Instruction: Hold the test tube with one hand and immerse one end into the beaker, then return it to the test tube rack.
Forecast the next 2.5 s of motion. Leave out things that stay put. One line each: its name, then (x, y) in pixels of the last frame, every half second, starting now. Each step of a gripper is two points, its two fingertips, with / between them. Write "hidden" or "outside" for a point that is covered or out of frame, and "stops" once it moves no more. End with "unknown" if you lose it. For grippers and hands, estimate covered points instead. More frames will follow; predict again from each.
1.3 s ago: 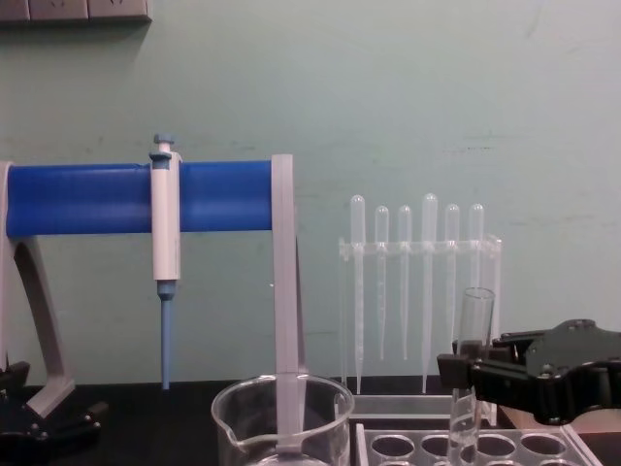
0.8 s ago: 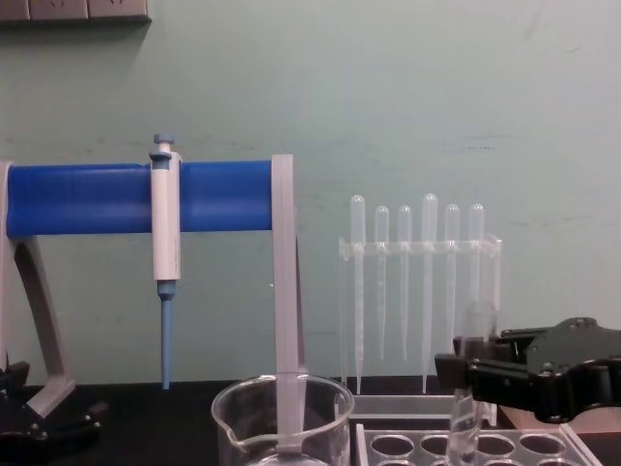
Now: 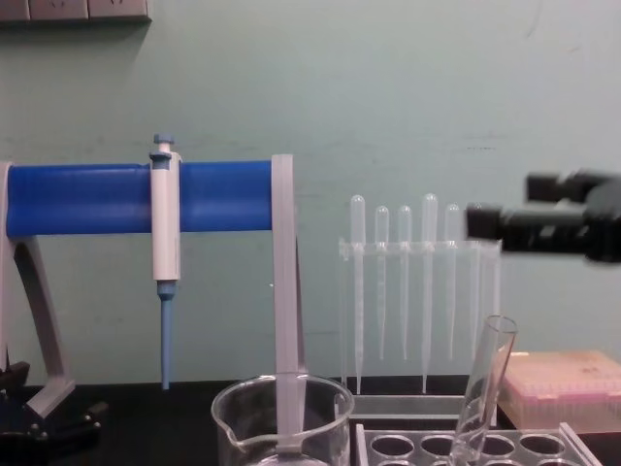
robot's right gripper: (471, 233)/(527, 194) outside outside stops

